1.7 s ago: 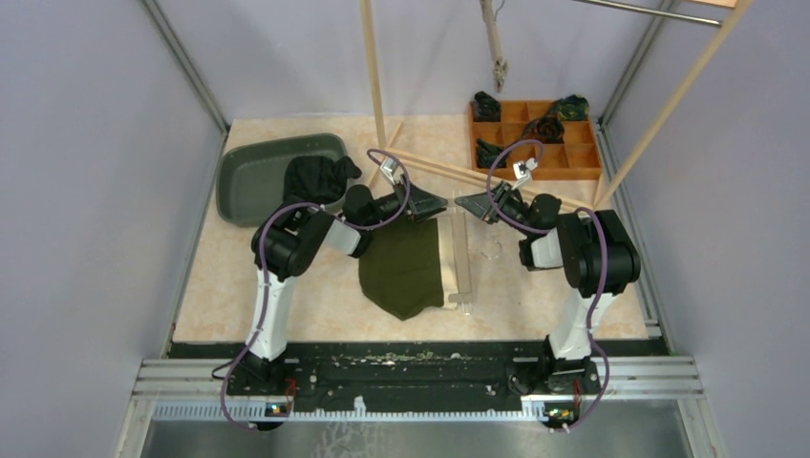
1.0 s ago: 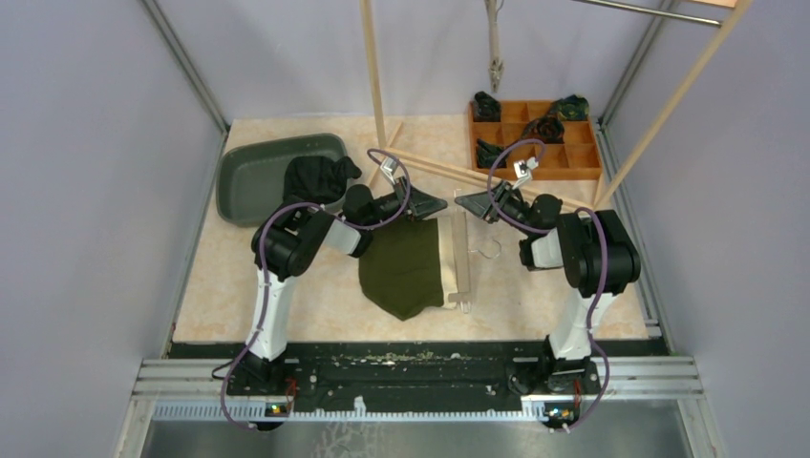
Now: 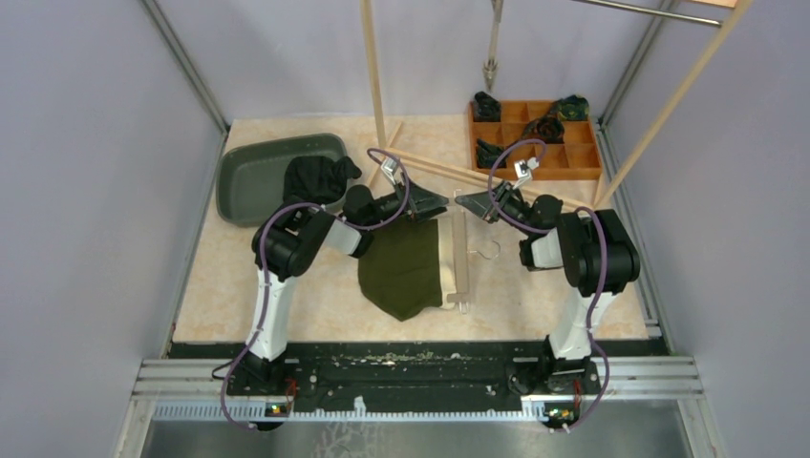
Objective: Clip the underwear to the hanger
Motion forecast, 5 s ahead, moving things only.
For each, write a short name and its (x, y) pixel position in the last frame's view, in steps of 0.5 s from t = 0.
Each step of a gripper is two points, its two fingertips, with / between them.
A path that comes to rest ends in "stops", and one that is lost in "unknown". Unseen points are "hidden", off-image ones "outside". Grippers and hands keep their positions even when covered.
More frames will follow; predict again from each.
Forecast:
robot's left gripper: (447, 208)/(449, 201) (442, 222)/(445, 214) (458, 233)/(463, 227) (465, 235)/(466, 234) (465, 235)/(466, 235) (465, 234)/(466, 234) (465, 234)/(466, 234) (465, 235)/(466, 234) (465, 234)/(466, 234) (461, 236)/(468, 233) (436, 221)/(443, 214)

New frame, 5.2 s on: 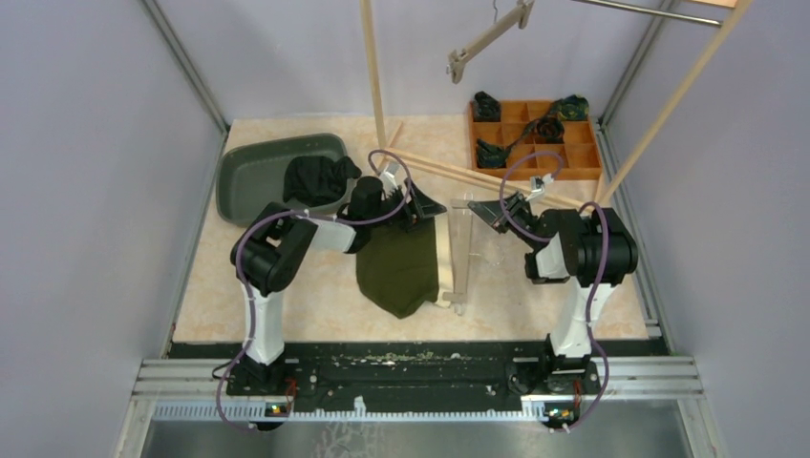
robot's left gripper: (434, 219)/(446, 210) (421, 204)/(442, 201) (420, 221)/(440, 225) (423, 215)/(443, 221) (428, 218)/(446, 225) (437, 224)/(437, 224) (434, 218)/(434, 218) stops

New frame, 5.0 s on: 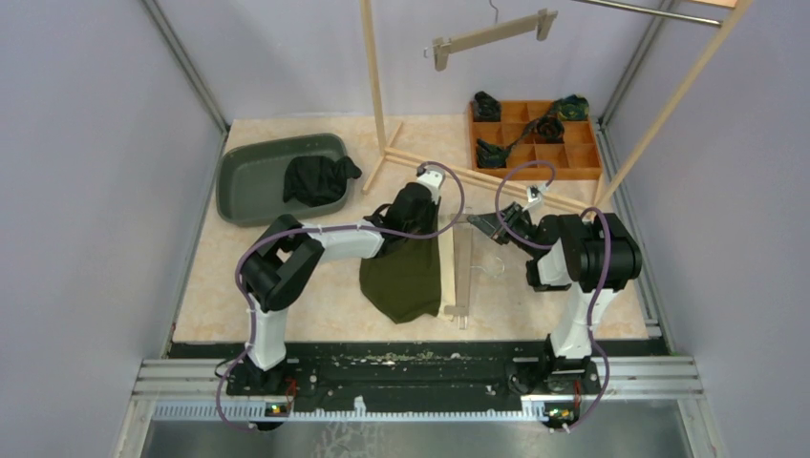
robot's left gripper: (435, 214)/(435, 214) (437, 212)/(437, 212) (436, 214)/(436, 214) (437, 214)/(437, 214) (437, 218)/(437, 218) (437, 217)/(437, 217) (437, 215)/(437, 215) (438, 210)/(438, 210) (436, 209)/(436, 209) (410, 193)/(433, 197) (423, 205)/(445, 209)
robot's right gripper: (469, 218)/(470, 218) (467, 219)/(468, 219) (462, 220)/(463, 220) (463, 220)/(464, 221) (463, 220)/(464, 221) (464, 221)/(465, 221) (464, 221)/(465, 222) (464, 221)/(465, 222) (461, 216)/(477, 221) (468, 233)/(492, 235) (470, 265)/(490, 268)

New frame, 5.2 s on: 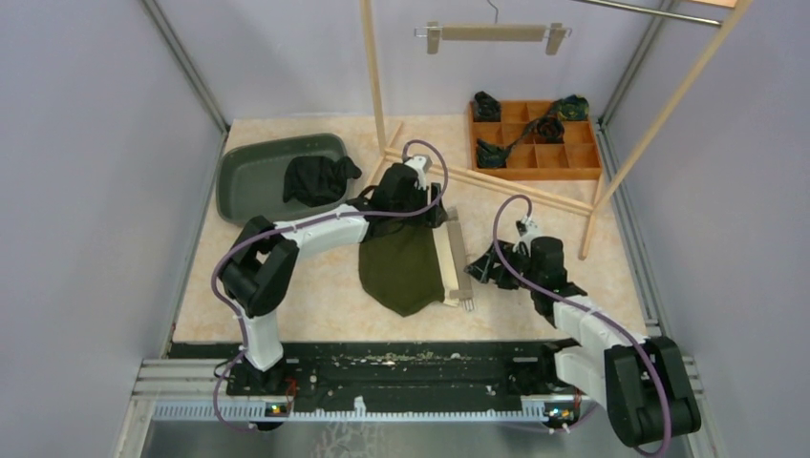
olive green underwear: (406, 259) (406, 259) (405, 259) (399, 257) (394, 253) (396, 251) (410, 249) (450, 205) (521, 114) (558, 111) (586, 91)
wooden clip hanger: (458, 254) (458, 254) (457, 254) (451, 255) (446, 254) (447, 246) (454, 242) (476, 195) (540, 96) (574, 90) (600, 78)
robot's left gripper: (427, 214)/(447, 217) (433, 227)/(452, 229) (439, 236)/(457, 238) (442, 248)/(459, 249) (445, 254)/(461, 254) (447, 250)/(462, 248) (453, 245)/(464, 240) (415, 190)/(432, 186) (395, 186)/(416, 184) (396, 188)/(417, 187) (397, 180)/(418, 179)
robot's right gripper: (466, 268)/(486, 272) (459, 270)/(474, 275) (450, 269)/(462, 273) (446, 271)/(453, 273) (443, 273)/(445, 274) (443, 259)/(446, 260) (448, 257)/(450, 257) (473, 213)/(477, 213) (535, 124)/(540, 124) (570, 116)/(575, 116) (595, 95)/(600, 97)

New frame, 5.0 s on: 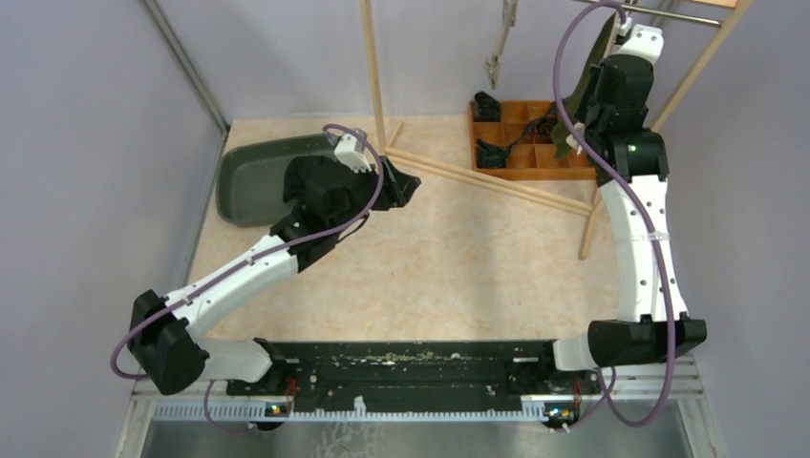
olive green underwear: (586, 91) hidden hidden hidden (576, 61) (567, 72) (565, 84) (577, 106) (574, 112) (580, 112) (568, 112)
wooden clip hanger: (600, 78) (635, 60) (633, 56) (615, 53) (596, 49) (582, 57) (585, 65) (592, 72) (595, 74) (597, 73) hidden
robot's left gripper: (397, 180)/(418, 179) (401, 181)/(422, 180) (399, 185)/(419, 182) (399, 185)/(419, 182) (396, 186)/(416, 183) (392, 189)/(411, 187) (386, 190)/(405, 189) (373, 183)/(402, 183) (368, 147)/(398, 142) (364, 146)/(393, 139) (387, 139)/(412, 134)
robot's right gripper: (595, 95)/(600, 97) (609, 84)/(614, 86) (612, 75)/(617, 78) (619, 48)/(625, 50) (594, 48)/(599, 50) (583, 58)/(587, 59) (580, 72)/(585, 73) (577, 73)/(618, 84) (612, 71)/(661, 82) (581, 63)/(614, 65) (482, 72)/(510, 71)

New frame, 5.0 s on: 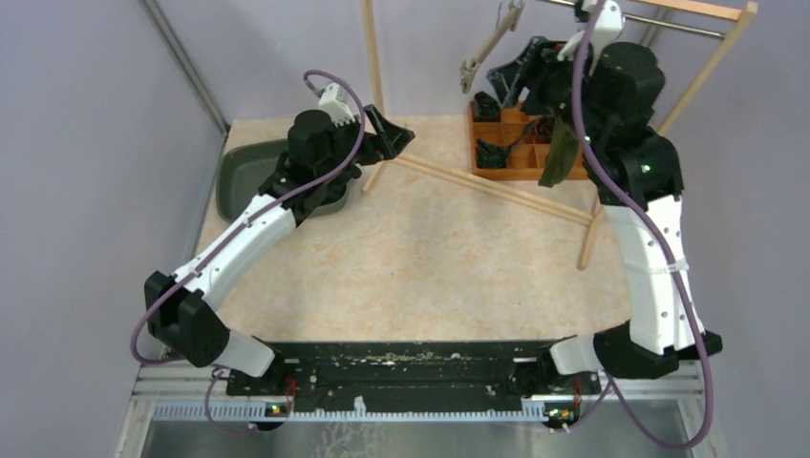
olive green underwear: (567, 114) (581, 94) (576, 98) (577, 106) (578, 105) (580, 104) (577, 96) (581, 96) (581, 91) (585, 88) (590, 87)
wooden clip hanger: (492, 43) hidden (500, 45) (500, 42) hidden hidden hidden (521, 44) (524, 50) (508, 56) (495, 79)
robot's left gripper: (387, 139)/(412, 133) (383, 153)/(408, 148) (371, 157)/(396, 152) (362, 161)/(388, 155) (362, 162)/(387, 156) (359, 162)/(384, 156) (360, 163)/(385, 157) (359, 163)/(384, 157) (353, 161)/(379, 154) (344, 157)/(370, 149) (336, 155)/(362, 146)
robot's right gripper: (490, 72)/(517, 72) (445, 72)/(487, 75) (435, 62)/(480, 69) (444, 63)/(487, 72) (452, 65)/(495, 75) (464, 66)/(497, 74) (497, 67)/(500, 67) (508, 69)/(511, 70) (526, 52)/(529, 52) (519, 56)/(522, 57) (514, 88)/(518, 88)

